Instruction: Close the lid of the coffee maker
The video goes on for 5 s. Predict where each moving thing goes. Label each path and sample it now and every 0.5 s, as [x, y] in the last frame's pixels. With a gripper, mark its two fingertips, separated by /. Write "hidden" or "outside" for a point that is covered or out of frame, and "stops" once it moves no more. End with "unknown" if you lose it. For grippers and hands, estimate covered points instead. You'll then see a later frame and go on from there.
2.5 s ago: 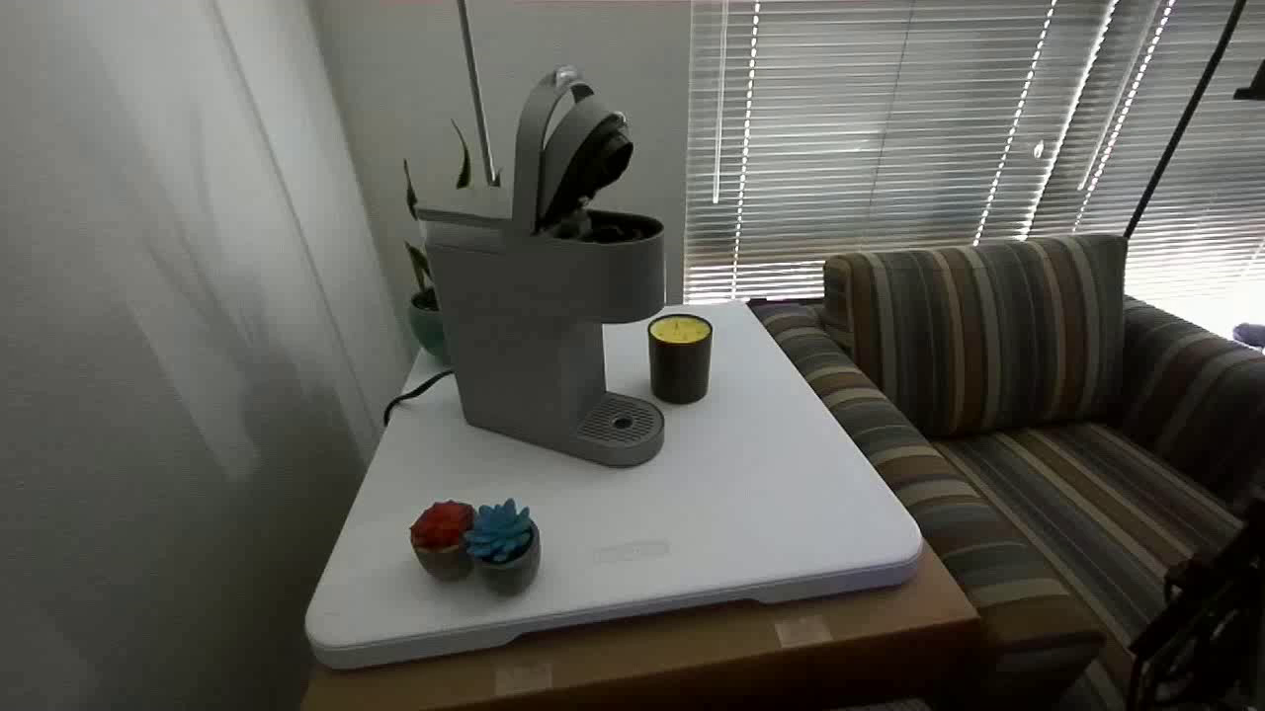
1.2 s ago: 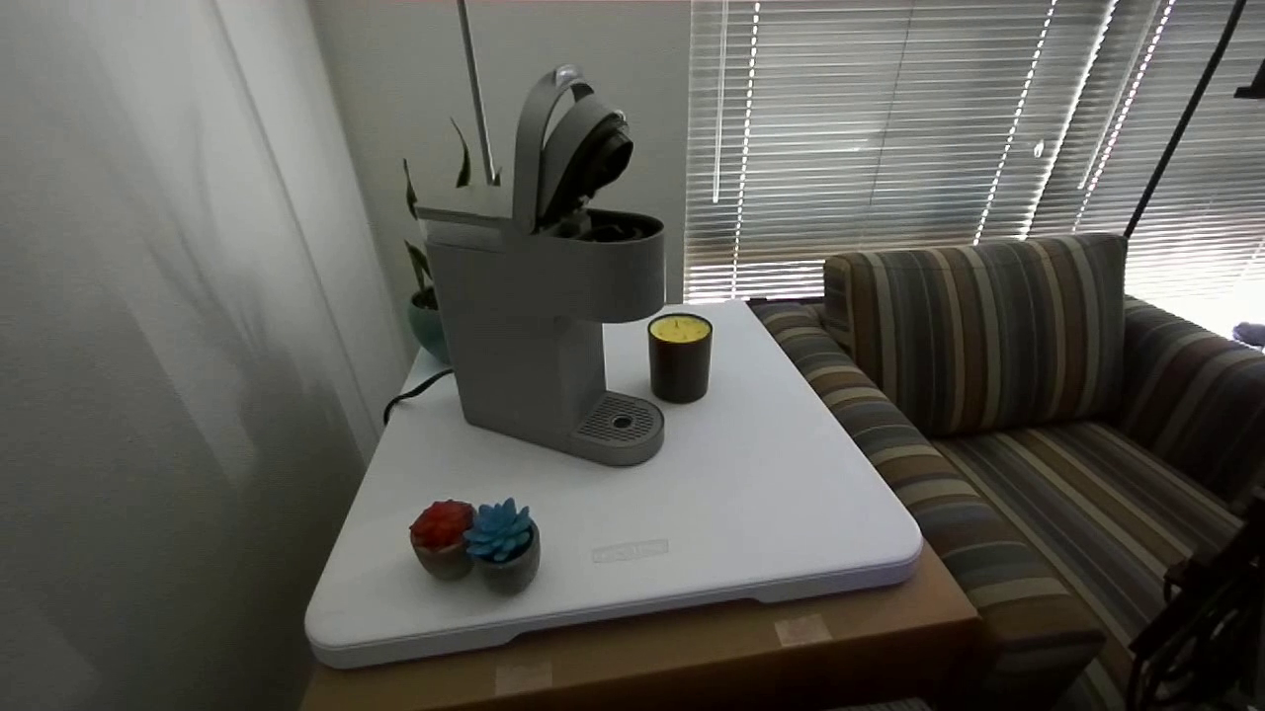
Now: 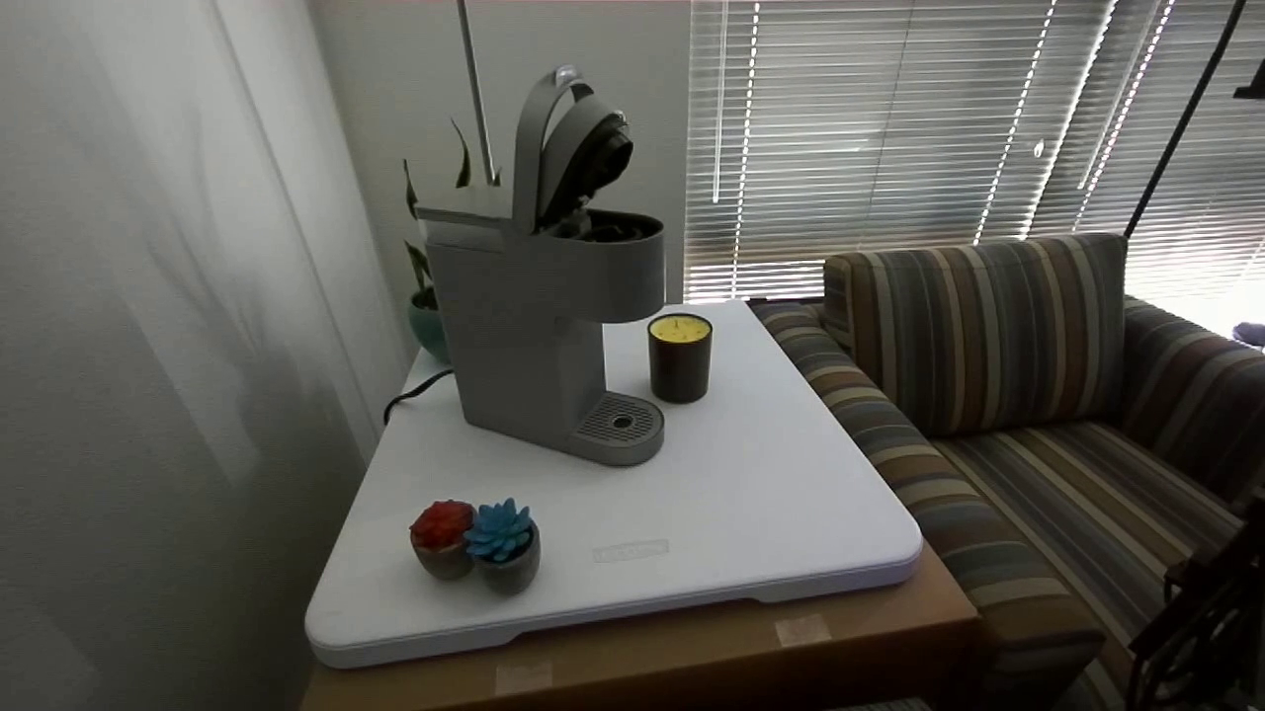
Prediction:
gripper: outside outside [656, 1]/outside [604, 16]/outside [584, 22]/outside [531, 38]/[473, 5] [506, 37]/[500, 34] [533, 53]/[532, 53] [560, 73]/[559, 73] [595, 84]/[594, 84] [614, 105]/[613, 105]

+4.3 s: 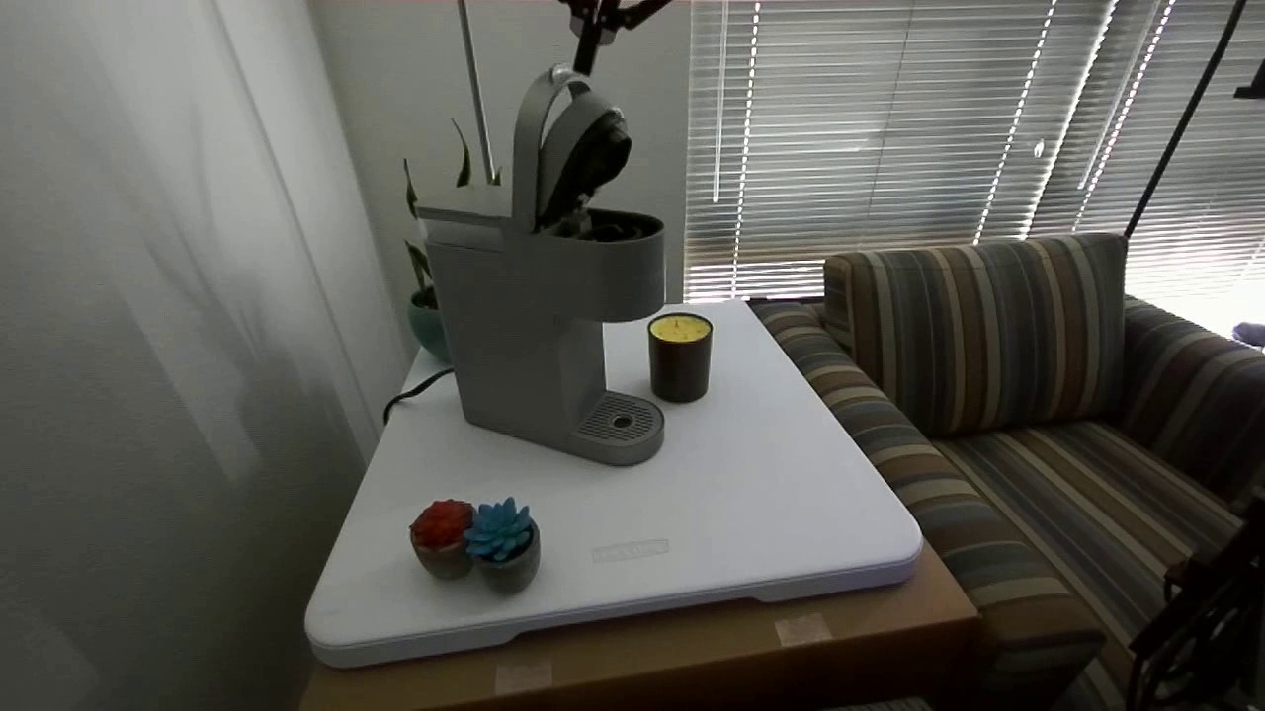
gripper: [578, 73]/[577, 73] [616, 110]/[615, 109] [593, 58]/[592, 58] [554, 38]/[553, 37] [554, 61]/[554, 61] [560, 67]/[559, 67] [567, 65]/[566, 65] [573, 74]/[572, 74] [564, 59]/[563, 59] [545, 40]/[544, 40] [529, 71]/[528, 70]

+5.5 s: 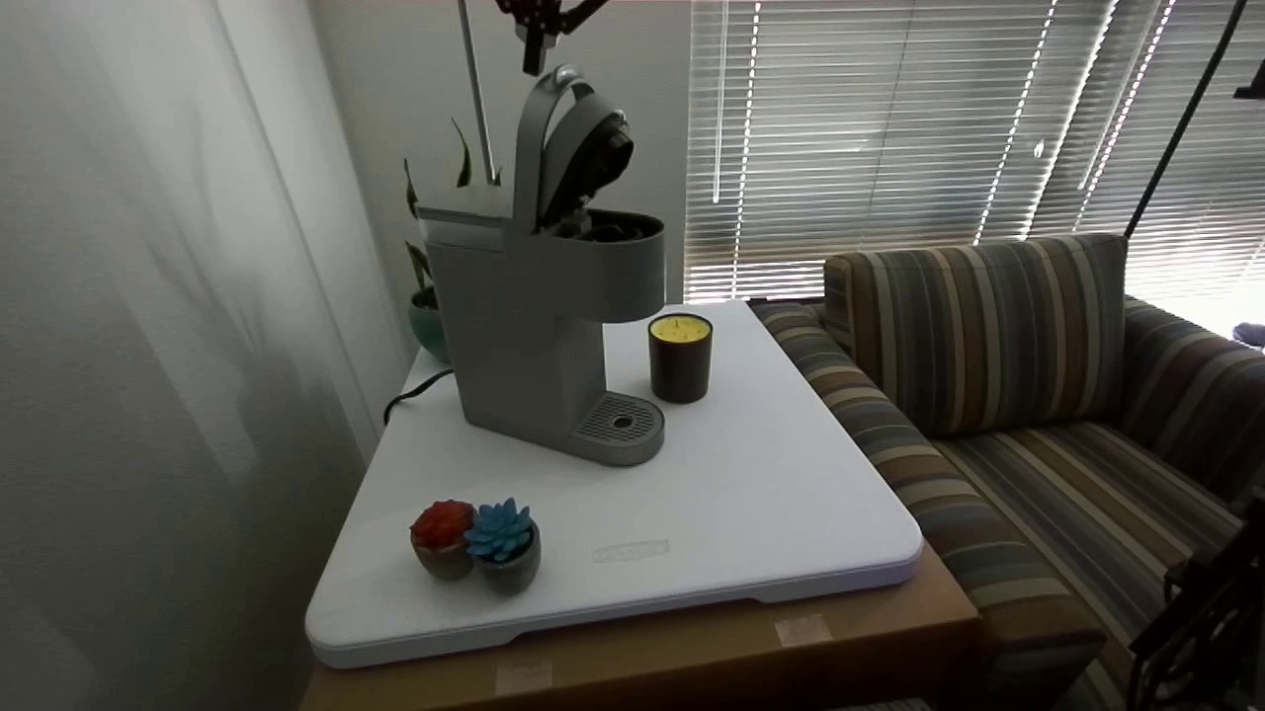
gripper: [526, 72]/[525, 72] [536, 88]/[535, 87] [550, 82]/[549, 82] [579, 66]/[578, 66] [587, 53]/[586, 53] [563, 39]/[562, 39] [535, 69]/[534, 68] [529, 73]/[528, 73] [532, 59]/[531, 59] [549, 95]/[548, 95] [570, 98]/[569, 98]

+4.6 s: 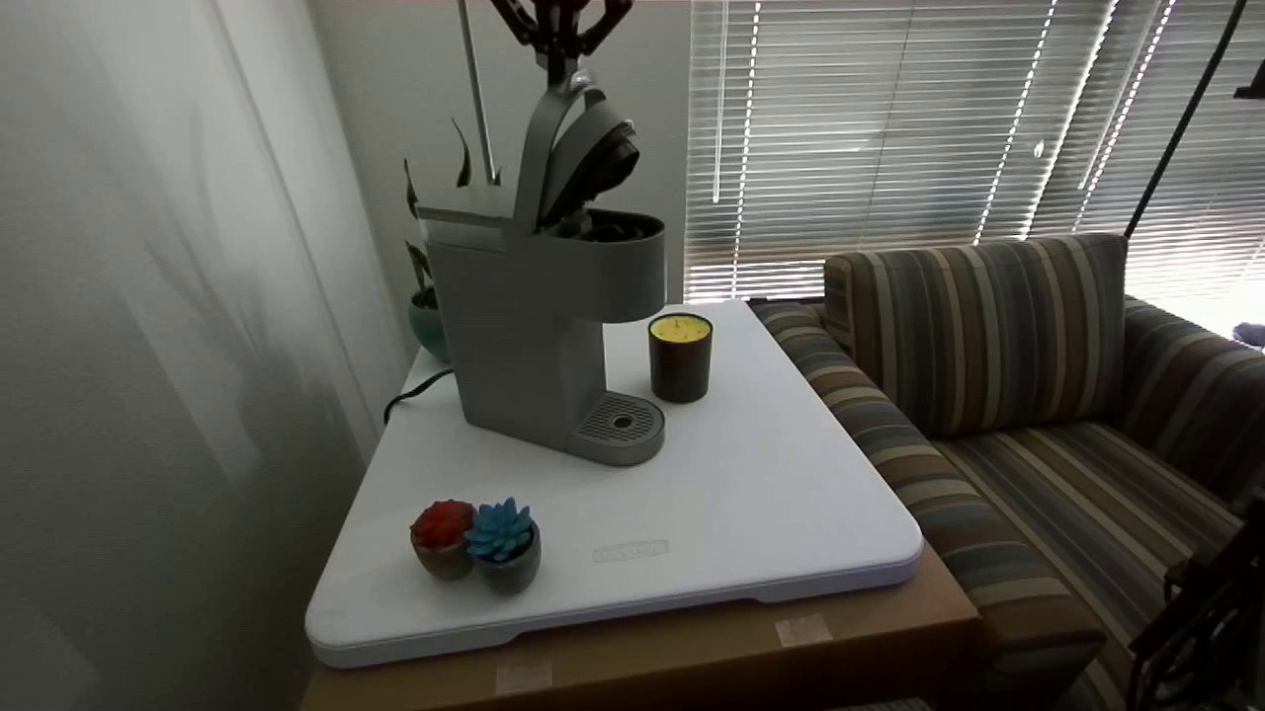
gray coffee maker lid: [577, 154] [582, 163] [586, 176] [591, 194] [591, 201] [591, 202] [593, 206] stops
gripper: [552, 98]/[551, 98] [575, 97]/[575, 97] [601, 111]/[600, 111] [622, 153]/[621, 153] [631, 166]/[630, 166] [637, 167]/[636, 168] [642, 176]/[641, 176] [650, 203]/[649, 203] [697, 296]/[696, 296] [693, 286]/[692, 287] [695, 181]/[694, 181]

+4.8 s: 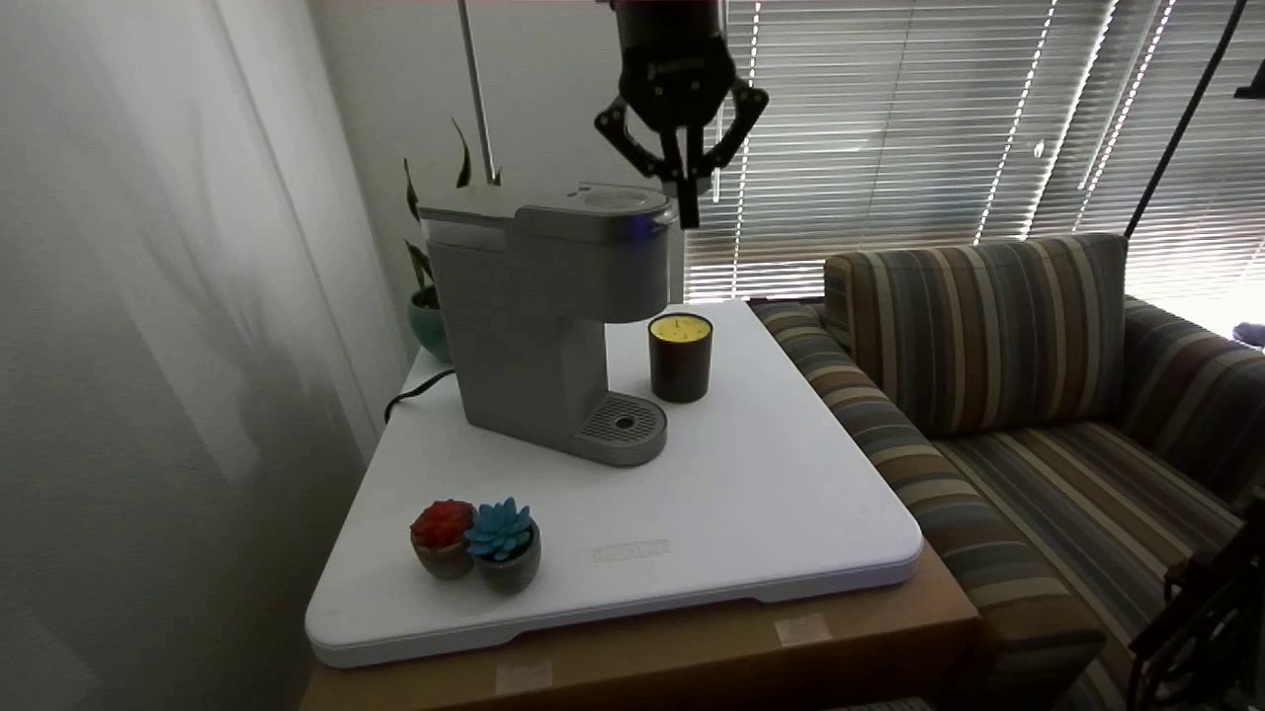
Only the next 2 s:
gripper: [688, 232]/[687, 232] [695, 125]/[693, 125] [685, 89]/[684, 89] [707, 72]/[649, 77] [722, 50]/[600, 52]

